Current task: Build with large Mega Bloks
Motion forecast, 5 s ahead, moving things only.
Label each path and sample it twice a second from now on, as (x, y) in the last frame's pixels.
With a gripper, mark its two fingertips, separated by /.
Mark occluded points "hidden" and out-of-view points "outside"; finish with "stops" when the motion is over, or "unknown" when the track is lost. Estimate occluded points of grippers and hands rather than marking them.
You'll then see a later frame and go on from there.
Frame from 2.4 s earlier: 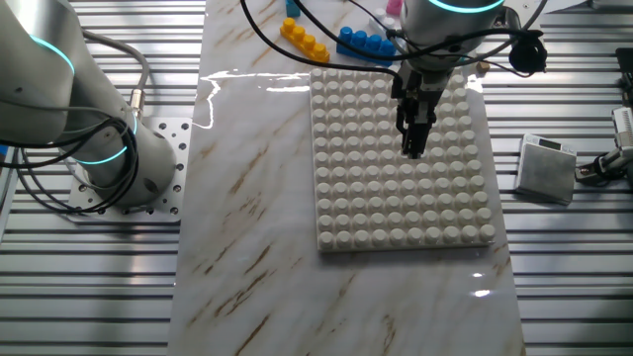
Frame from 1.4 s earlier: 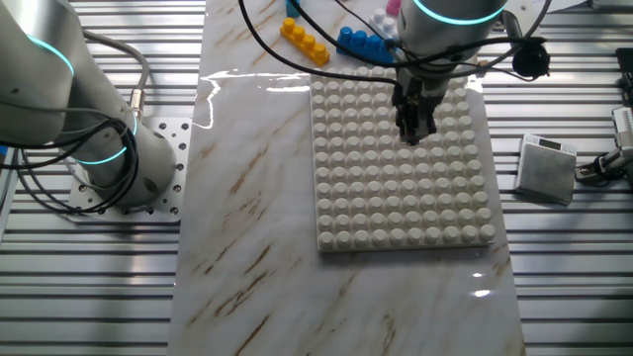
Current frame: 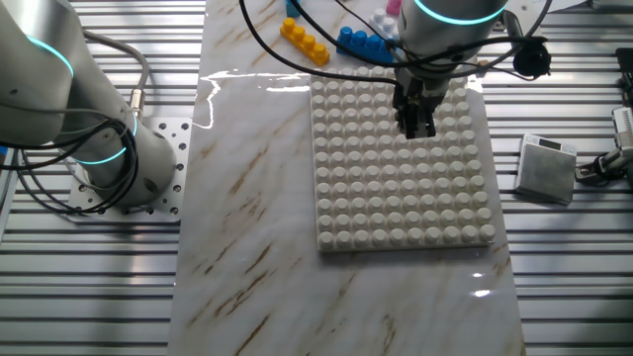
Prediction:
gripper: (402, 127)/(403, 129) (402, 127)/(403, 129) (402, 127)/(403, 129) (403, 126)/(403, 126) (402, 126)/(402, 126) (401, 125)/(401, 125) (403, 125)/(403, 125) (403, 125)/(403, 125) (401, 126)/(401, 126) (411, 134)/(411, 134) (422, 148)/(422, 148)

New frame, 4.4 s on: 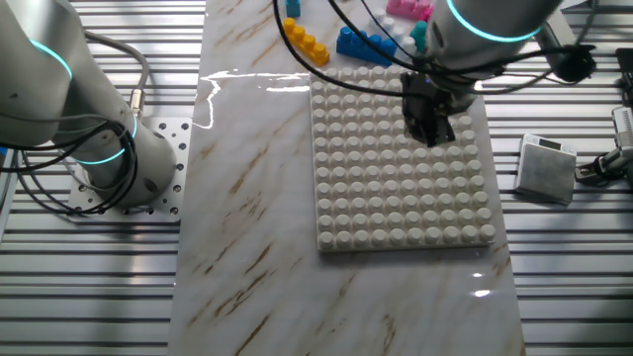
gripper: (409, 132)/(409, 132) (422, 146)/(422, 146) (423, 152)/(423, 152) (422, 152)/(422, 152) (421, 152)/(421, 152) (425, 138)/(425, 138) (424, 109)/(424, 109) (416, 91)/(416, 91) (416, 91)/(416, 91) (417, 91)/(417, 91) (412, 78)/(412, 78)

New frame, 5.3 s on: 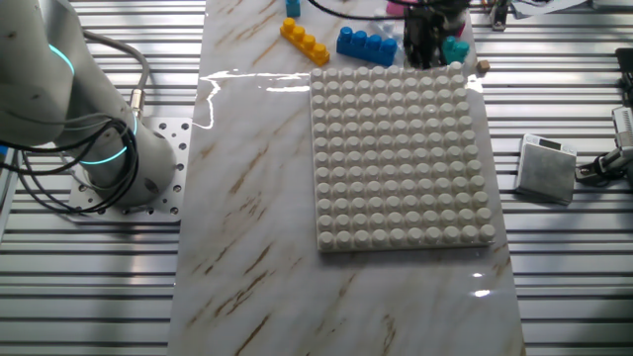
gripper: (407, 65)/(407, 65) (401, 43)/(401, 43) (400, 43)/(400, 43) (400, 44)/(400, 44) (395, 42)/(395, 42) (384, 37)/(384, 37) (383, 21)/(382, 36) (382, 19)/(383, 36) (382, 20)/(383, 36) (383, 20)/(382, 36) (378, 26)/(375, 41)

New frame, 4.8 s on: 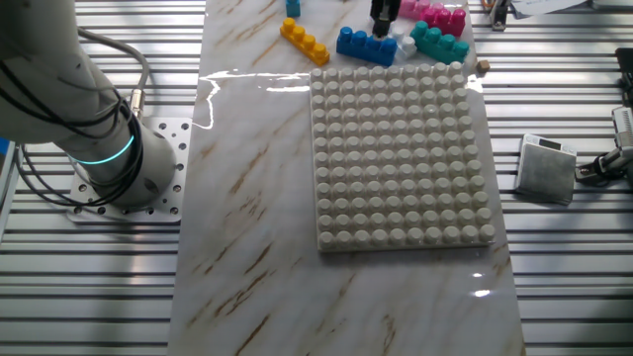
blue four-stud block: (366, 47) (366, 47) (366, 47) (366, 47) (367, 47) (368, 42) (370, 34) (379, 29) (382, 29) (382, 29) (390, 34)
gripper: (381, 22)/(379, 38) (376, 31)/(374, 46) (377, 35)/(374, 50) (377, 39)/(374, 53) (378, 39)/(375, 53) (377, 39)/(376, 49) (378, 27)/(378, 38) (387, 22)/(389, 33) (391, 21)/(394, 32) (392, 20)/(395, 31) (399, 30)/(400, 41)

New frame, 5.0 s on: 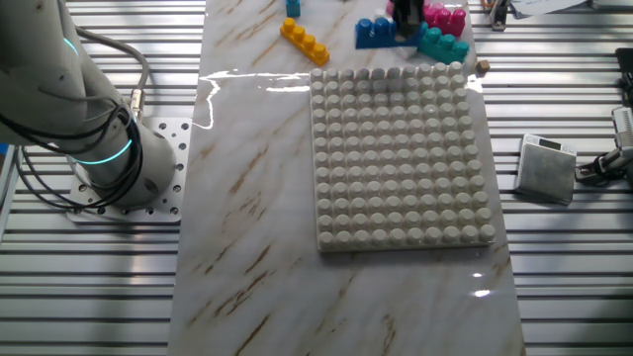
blue four-stud block: (390, 34) (399, 82) (399, 90) (398, 93) (398, 92) (401, 93) (416, 98) (417, 106) (416, 110) (412, 113) (407, 117)
gripper: (400, 32)/(401, 44) (407, 70)/(409, 83) (407, 83)/(409, 95) (407, 81)/(410, 93) (405, 81)/(408, 93) (407, 82)/(409, 94) (430, 88)/(431, 101) (427, 96)/(429, 109) (424, 100)/(427, 113) (422, 103)/(424, 116) (417, 107)/(419, 119)

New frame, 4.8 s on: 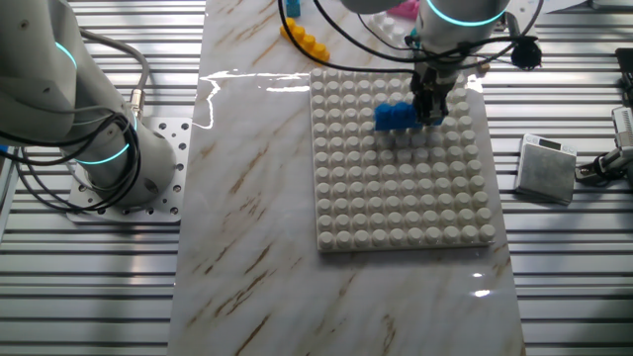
blue four-stud block: (408, 116) (406, 119) (403, 121) (401, 121) (400, 121) (398, 121) stops
gripper: (417, 108)/(419, 120) (415, 109)/(417, 122) (411, 111)/(413, 123) (409, 112)/(411, 124) (408, 111)/(409, 124) (406, 112)/(407, 124) stops

